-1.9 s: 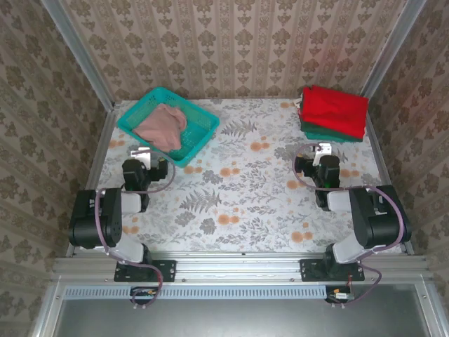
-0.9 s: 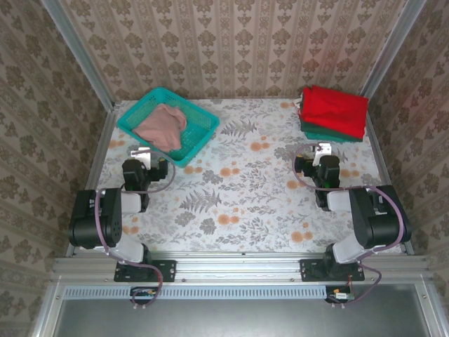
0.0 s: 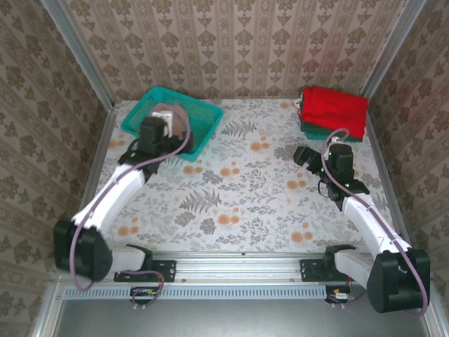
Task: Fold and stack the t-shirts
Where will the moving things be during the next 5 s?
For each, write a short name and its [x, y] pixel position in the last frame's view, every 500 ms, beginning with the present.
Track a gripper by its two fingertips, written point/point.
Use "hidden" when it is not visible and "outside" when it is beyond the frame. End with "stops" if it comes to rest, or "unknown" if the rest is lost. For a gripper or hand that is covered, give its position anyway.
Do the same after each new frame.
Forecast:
teal plastic basket: [173, 124] [173, 124] [166, 128] [160, 132] [155, 132] [147, 132] [138, 132] [136, 129] [134, 125] [127, 120] [123, 117]
pink printed t-shirt: [166, 124] [165, 124] [160, 127] [155, 130] [151, 131] [144, 131] [138, 131] [138, 129] [135, 125] [129, 121] [125, 118]
robot's left gripper: [162, 135]/[187, 135] [204, 141]/[215, 145] [163, 166]/[180, 169] [184, 145]/[206, 144] [200, 132]/[215, 130] [184, 140]/[198, 138] [166, 145]/[181, 144] [170, 150]/[174, 150] [161, 145]/[164, 145] [149, 136]/[152, 137] [144, 132]/[160, 137]
robot's right gripper: [299, 150]/[319, 160] [290, 165]/[310, 174] [290, 169]/[310, 178] [289, 171]/[310, 180] [289, 175]/[310, 183] [288, 177]/[309, 185] [286, 176]/[307, 184] [286, 176]/[306, 184] stops

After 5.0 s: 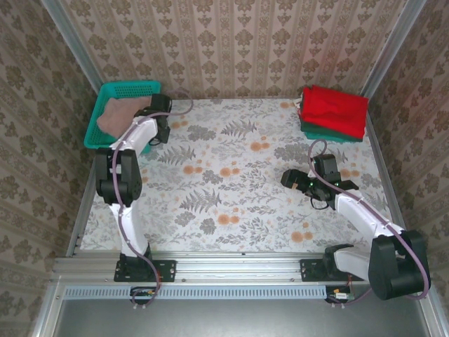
pink printed t-shirt: [125, 118] [126, 117] [127, 117] [129, 112] [131, 107] [158, 126] [202, 160] [220, 174] [220, 174] [220, 174] [223, 173]
robot's left gripper: [145, 132]/[160, 137] [103, 122]/[127, 114] [108, 133]/[125, 123] [124, 130]/[129, 125] [125, 112]/[126, 112] [156, 32]/[156, 32] [205, 93]/[209, 93] [181, 152]/[196, 151] [206, 177]/[219, 182] [212, 172]/[216, 175] [210, 158]/[210, 158]
robot's right gripper: [284, 179]/[305, 187] [283, 178]/[304, 185] [281, 178]/[302, 185] [280, 179]/[302, 184] [280, 179]/[302, 184] [278, 176]/[299, 181] [268, 172]/[287, 172] [255, 188]/[274, 188] [243, 173]/[257, 173] [243, 173]/[253, 173] [256, 167]/[257, 167]

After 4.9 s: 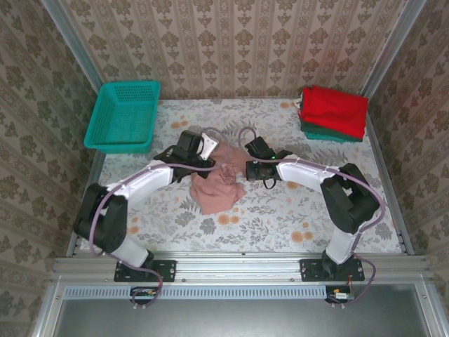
pink printed t-shirt: [220, 174] [237, 168] [251, 160] [264, 165] [274, 181] [265, 183] [263, 183] [238, 171] [218, 162] [215, 160] [212, 158]
robot's left gripper: [211, 163]/[211, 163] [211, 131]/[211, 132] [219, 109]/[219, 109] [205, 107]/[205, 107] [167, 124]/[174, 125] [221, 165]/[230, 172] [244, 180]/[246, 181] [206, 167]/[206, 167] [175, 180]/[181, 179] [173, 194]/[189, 191] [174, 163]/[174, 163]
robot's right gripper: [254, 172]/[255, 172] [274, 139]/[275, 139] [295, 127]/[295, 127] [325, 116]/[325, 116] [264, 113]/[264, 113] [257, 130]/[278, 128] [277, 207]/[294, 208] [264, 178]/[265, 178] [249, 176]/[263, 173] [248, 207]/[258, 204] [273, 170]/[274, 170]

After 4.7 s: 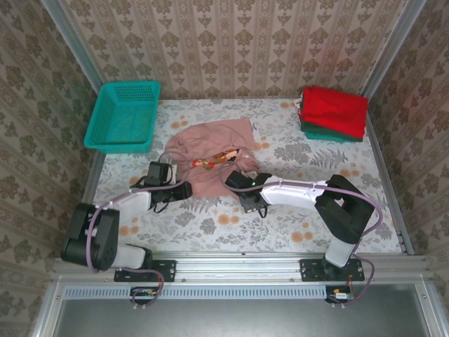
pink printed t-shirt: [213, 159] [212, 158] [210, 157] [211, 157] [211, 158] [210, 159] [211, 139] [212, 106] [215, 98] [221, 129] [227, 161]
robot's left gripper: [181, 192]/[190, 190] [160, 148]/[161, 147] [165, 176]/[166, 176] [157, 191]/[169, 185] [164, 194]/[177, 187] [167, 197]/[182, 193] [166, 162]/[166, 162] [161, 75]/[161, 75] [146, 90]/[146, 90] [166, 197]/[177, 192] [172, 168]/[187, 164]
robot's right gripper: [255, 201]/[257, 200] [288, 144]/[304, 142] [263, 181]/[276, 180] [249, 181]/[261, 180] [260, 179]/[263, 179] [273, 161]/[273, 161] [294, 157]/[294, 157] [280, 103]/[281, 103] [302, 93]/[303, 93] [300, 190]/[307, 191] [268, 184]/[283, 182]

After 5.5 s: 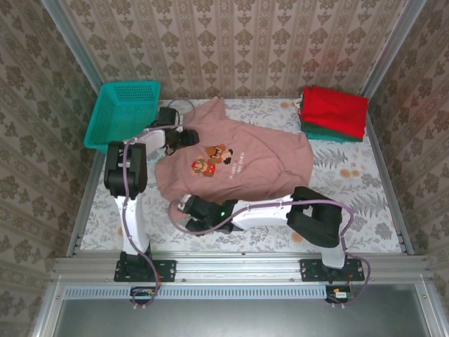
robot's left gripper: [185, 144]/[196, 141] [185, 142]/[197, 138] [185, 142]/[196, 138] [183, 143]/[194, 139] [178, 147]/[191, 143] [171, 157]/[185, 153] [164, 160]/[180, 155] [162, 181]/[183, 175] [159, 188]/[177, 182] [157, 190]/[174, 184] [158, 192]/[173, 185]
robot's right gripper: [191, 223]/[199, 212] [168, 219]/[173, 211] [172, 211]/[173, 210] [184, 224]/[184, 224] [202, 235]/[209, 220] [272, 180]/[292, 179] [285, 193]/[294, 193] [283, 185]/[294, 186] [283, 186]/[284, 186] [288, 208]/[299, 210] [284, 176]/[293, 178]

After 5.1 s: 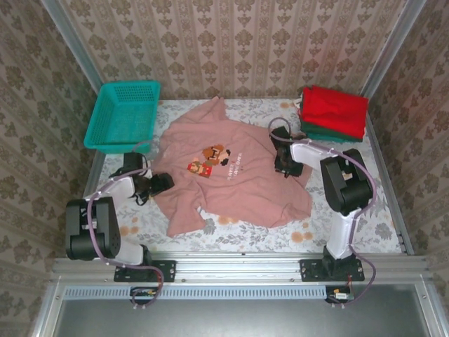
robot's left gripper: [155, 192]/[171, 185] [155, 200]/[170, 192] [155, 181]/[174, 174] [192, 134]/[208, 130] [181, 134]/[196, 128] [180, 133]/[196, 126] [180, 133]/[195, 126] [178, 134]/[196, 126] [170, 162]/[192, 157] [177, 232]/[197, 232] [172, 242]/[189, 239]
robot's right gripper: [284, 170]/[294, 172] [274, 146]/[285, 149] [274, 159]/[289, 162] [278, 193]/[293, 196] [296, 209]/[309, 213] [281, 187]/[290, 189] [284, 208]/[293, 211] [297, 202]/[310, 207] [278, 172]/[289, 174] [273, 139]/[283, 141] [280, 127]/[291, 130]

